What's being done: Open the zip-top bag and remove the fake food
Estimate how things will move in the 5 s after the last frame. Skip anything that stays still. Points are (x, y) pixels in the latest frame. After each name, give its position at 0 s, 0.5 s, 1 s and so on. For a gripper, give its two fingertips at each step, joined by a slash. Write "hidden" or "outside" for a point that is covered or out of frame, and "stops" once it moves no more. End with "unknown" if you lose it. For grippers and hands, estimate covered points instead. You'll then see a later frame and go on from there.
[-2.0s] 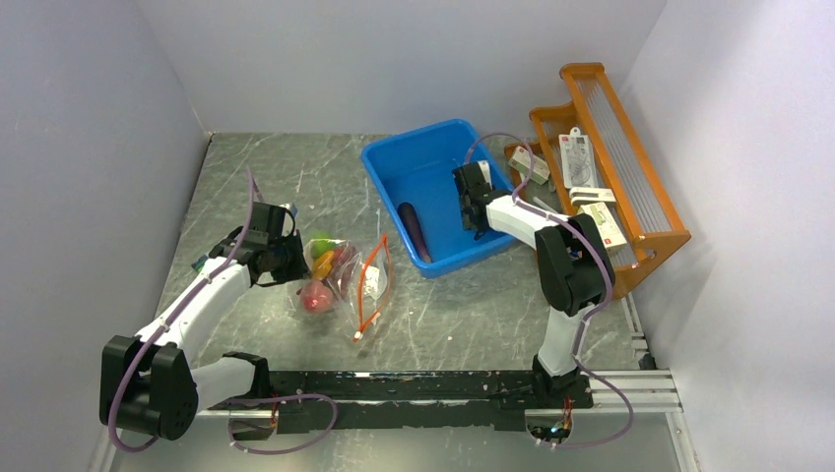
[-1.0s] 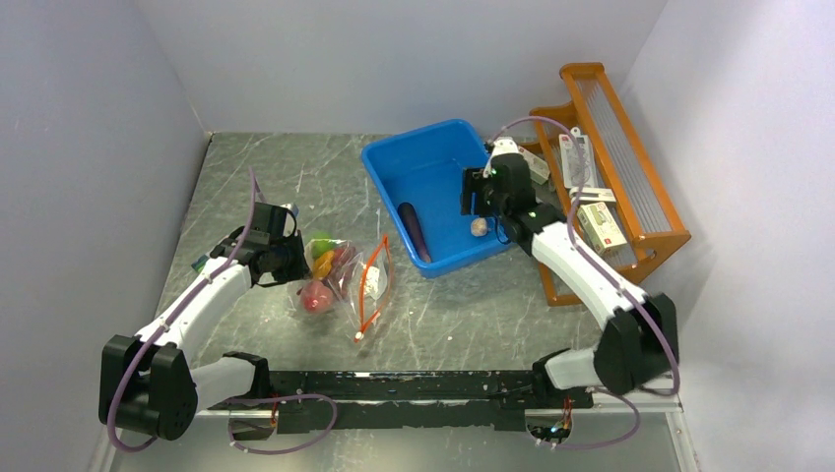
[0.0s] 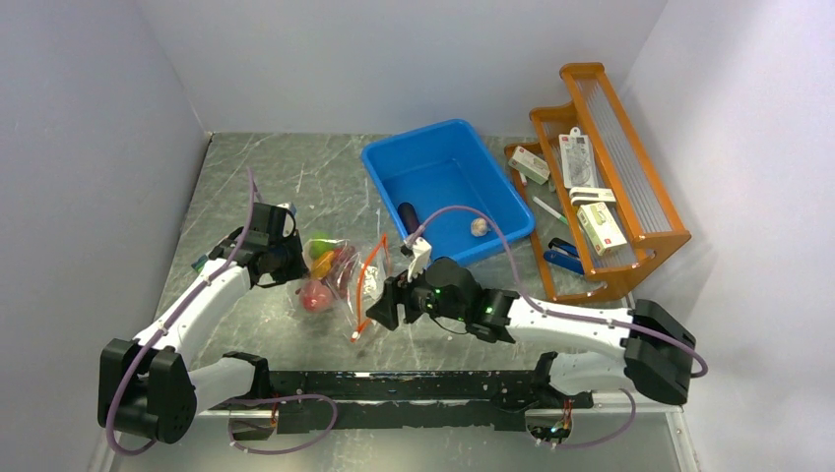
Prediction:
robot's right gripper: (367, 311)/(387, 297) (359, 297)/(372, 292) (364, 297)/(376, 293) (359, 285)/(371, 280) (373, 291)/(385, 286) (352, 284)/(364, 279) (344, 289)/(360, 287) (335, 290)/(350, 289) (314, 281)/(325, 279) (315, 296)/(329, 291) (320, 301)/(336, 293)

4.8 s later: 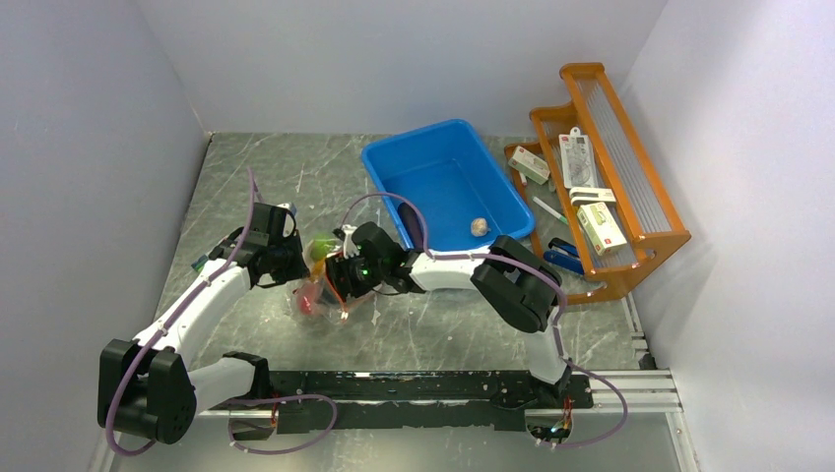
bunch of red grapes: hidden hidden hidden hidden (343, 267) hidden (352, 267) (358, 270) (361, 274) stops
pink fake peach: (309, 299) (310, 299) (311, 299) (314, 298) (315, 297) (319, 296) (333, 293) (338, 294) stops
robot's left gripper: (309, 273)/(309, 273) (309, 273)/(309, 273) (309, 273)/(309, 273) (309, 273)/(309, 273) (309, 273)/(309, 273) (309, 273)/(309, 273) (309, 273)/(309, 273) (307, 275)/(319, 273) (299, 289)/(326, 274) (302, 305)/(318, 292) (309, 306)/(311, 304)
robot's right gripper: (320, 303)/(336, 296) (325, 289)/(345, 283) (325, 284)/(348, 281) (338, 286)/(346, 285) (346, 282)/(358, 279) (333, 282)/(349, 278) (353, 281)/(363, 279) (364, 289)/(372, 286) (364, 288)/(376, 284) (360, 298)/(378, 291) (366, 288)/(383, 287)

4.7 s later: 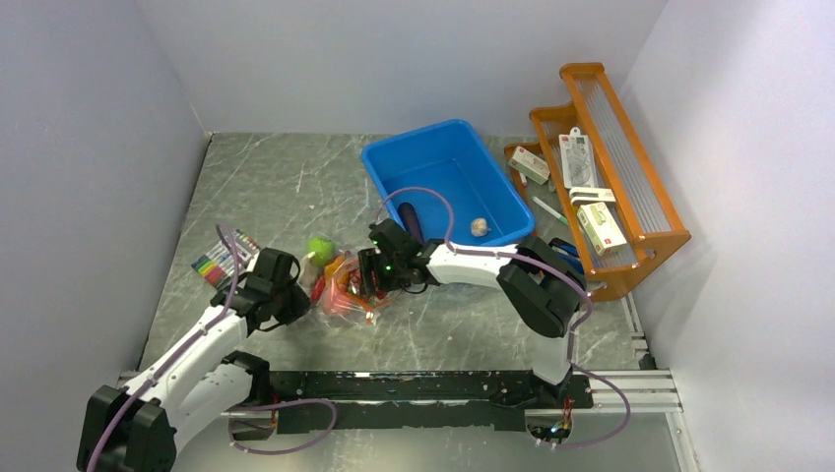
orange fake food piece: (335, 269) (333, 269) (330, 270) (330, 271) (330, 271) (331, 273) (330, 275) (329, 279) stops
robot's left gripper: (305, 310)/(313, 303) (310, 306)/(311, 305) (307, 302)/(315, 296) (291, 320)/(310, 295) (288, 333)/(302, 305) (301, 324)/(314, 306) (305, 312)/(306, 311) stops
robot's right gripper: (363, 292)/(384, 288) (369, 288)/(378, 287) (370, 288)/(372, 287) (371, 289)/(373, 288) (370, 290)/(372, 289) (369, 290)/(371, 290) (366, 291)/(368, 290) (365, 296)/(367, 295) (353, 295)/(370, 287) (360, 295)/(367, 292) (358, 284)/(365, 281)

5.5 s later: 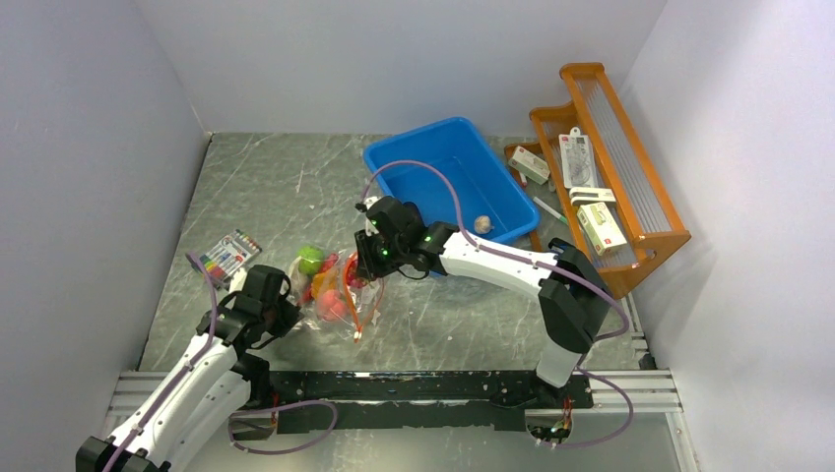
bunch of red grapes: (355, 272) (355, 262) (356, 251) (375, 230) (432, 190) (450, 165) (431, 162) (444, 186) stops
robot's left gripper: (301, 314)/(301, 314) (300, 313)/(300, 313) (298, 315)/(301, 311) (289, 310)/(305, 288) (283, 303)/(304, 279) (282, 303)/(308, 278) (283, 302)/(310, 278) (286, 301)/(312, 277) (286, 301)/(312, 277) (285, 296)/(313, 274) (285, 294)/(313, 274)
robot's right gripper: (358, 274)/(365, 271) (357, 263)/(363, 261) (362, 256)/(369, 253) (379, 232)/(386, 228) (446, 190)/(454, 188) (459, 163)/(467, 163) (433, 163)/(439, 162) (457, 192)/(463, 192) (451, 175)/(464, 174) (453, 158)/(483, 157) (447, 171)/(479, 174)

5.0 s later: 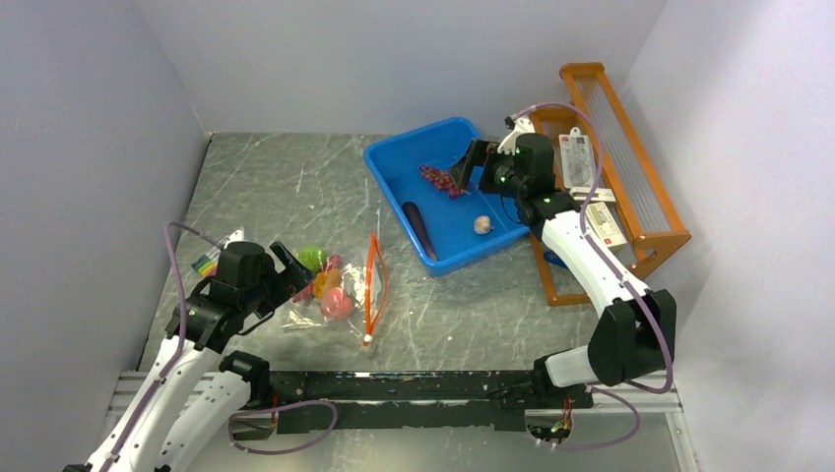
robot's left gripper: (285, 294)/(313, 274) (275, 272)/(308, 255) (243, 261)/(276, 243) (246, 259)/(278, 242) (243, 263)/(275, 245) (248, 265)/(279, 247) (259, 271)/(288, 255) (282, 283)/(306, 269) (293, 284)/(304, 278) (298, 282)/(303, 279) (299, 278)/(301, 277)
robot's right gripper: (449, 169)/(482, 173) (395, 211)/(418, 203) (386, 258)/(413, 245) (387, 291)/(407, 286) (374, 289)/(387, 287) (352, 291)/(362, 290) (340, 300)/(355, 299) (336, 304)/(355, 302) (322, 303)/(341, 302) (319, 311)/(345, 308) (336, 301)/(356, 298)

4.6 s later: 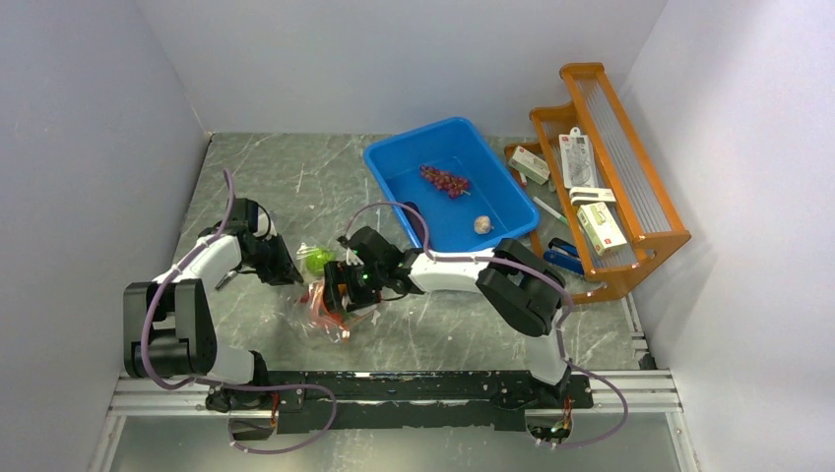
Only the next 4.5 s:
pink fake peach: (329, 308) (343, 300) (358, 291) (362, 288) (376, 273) (390, 259) (413, 216) (440, 200) (442, 204) (409, 190)
robot's left gripper: (299, 281)/(302, 279) (299, 278)/(301, 277) (299, 278)/(301, 277) (299, 278)/(301, 277) (297, 277)/(300, 276) (293, 276)/(298, 273) (277, 273)/(300, 261) (266, 266)/(296, 252) (265, 270)/(295, 255) (271, 270)/(300, 257)
robot's right gripper: (320, 313)/(346, 309) (342, 297)/(362, 294) (347, 295)/(375, 290) (353, 293)/(377, 287) (361, 275)/(387, 269) (374, 258)/(401, 254) (408, 219)/(439, 216) (437, 208)/(467, 205) (434, 210)/(462, 206) (399, 199)/(423, 194)

